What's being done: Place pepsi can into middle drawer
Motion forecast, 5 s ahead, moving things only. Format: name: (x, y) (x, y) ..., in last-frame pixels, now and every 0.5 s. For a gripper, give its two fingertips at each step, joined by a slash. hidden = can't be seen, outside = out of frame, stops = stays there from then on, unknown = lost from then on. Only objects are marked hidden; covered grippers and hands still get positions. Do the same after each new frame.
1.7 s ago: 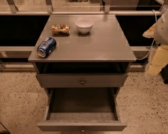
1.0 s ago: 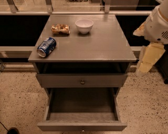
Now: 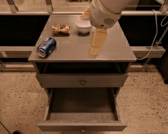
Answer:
blue pepsi can: (46, 47) (46, 47) (46, 47) (46, 47) (46, 47) (46, 47) (46, 47) (46, 47) (47, 47) (49, 45) (58, 41)
robot gripper with yellow fingers: (81, 18)/(93, 57) (74, 18)/(90, 53) (67, 20)/(85, 48) (61, 22)/(82, 44) (54, 24)/(77, 44) (42, 29)/(70, 44) (32, 38)/(62, 46) (29, 44)/(58, 48) (37, 44)/(56, 49) (43, 42)/(56, 47) (54, 36)/(65, 45)

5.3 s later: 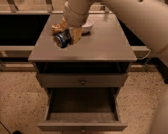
blue pepsi can: (66, 38) (71, 45) (76, 51) (74, 59) (71, 67) (69, 75) (68, 82) (73, 85) (77, 88) (83, 93) (92, 102)
robot gripper with yellow fingers: (62, 32)/(73, 44) (68, 38)/(78, 51) (73, 44)/(82, 58) (72, 51)/(79, 66) (70, 60)/(76, 75) (69, 68)/(72, 82) (68, 76)/(68, 90) (73, 79)/(72, 92) (78, 82)/(76, 95) (84, 88)/(81, 100) (94, 98)/(90, 109)

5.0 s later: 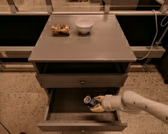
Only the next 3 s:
blue pepsi can: (92, 102) (95, 107) (97, 109) (97, 107) (97, 107) (94, 106) (87, 109)
robot gripper with yellow fingers: (94, 98)/(90, 109) (97, 103)/(94, 114) (99, 105)/(95, 115) (99, 103)/(95, 113) (99, 103)/(95, 113) (100, 100)/(96, 113) (102, 94)/(98, 120)

